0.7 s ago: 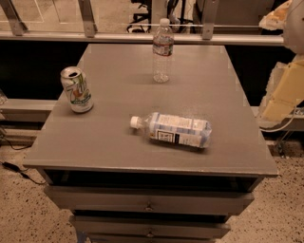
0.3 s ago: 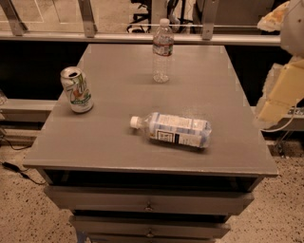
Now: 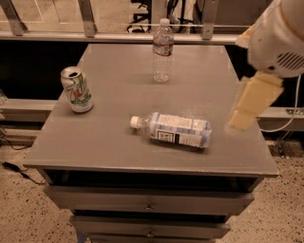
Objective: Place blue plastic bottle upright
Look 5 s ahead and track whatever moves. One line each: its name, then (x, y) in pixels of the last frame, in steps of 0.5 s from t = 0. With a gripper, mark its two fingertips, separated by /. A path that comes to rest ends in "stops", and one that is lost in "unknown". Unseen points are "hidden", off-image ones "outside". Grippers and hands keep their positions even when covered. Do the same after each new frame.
clear plastic bottle with blue and white label: (173, 130) (173, 130) (173, 130) (173, 130) (173, 130) (173, 128) (174, 122) (171, 111) (166, 90) (160, 71) (165, 60)
robot gripper with yellow fingers: (231, 130)/(237, 43) (207, 144)/(216, 64) (189, 154)/(198, 85) (176, 156)/(186, 91) (168, 154)/(176, 93) (164, 147)/(170, 98) (166, 137)/(169, 112) (162, 125)/(165, 102) (155, 102)/(160, 80) (150, 86)/(154, 64) (156, 77)/(159, 54)

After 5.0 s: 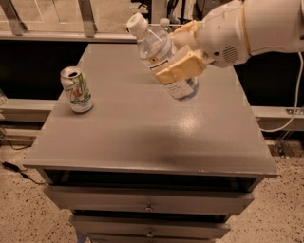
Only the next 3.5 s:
clear plastic bottle with blue and white label: (165, 60) (171, 71) (177, 82) (182, 92) (183, 99) (184, 106) (186, 105) (188, 105)
robot gripper with yellow fingers: (156, 77)/(159, 54) (162, 86)/(165, 64) (167, 96)/(170, 73) (171, 104)/(175, 81) (172, 110)/(176, 87) (174, 116)/(177, 93) (175, 115)/(179, 94) (187, 133)/(195, 81)

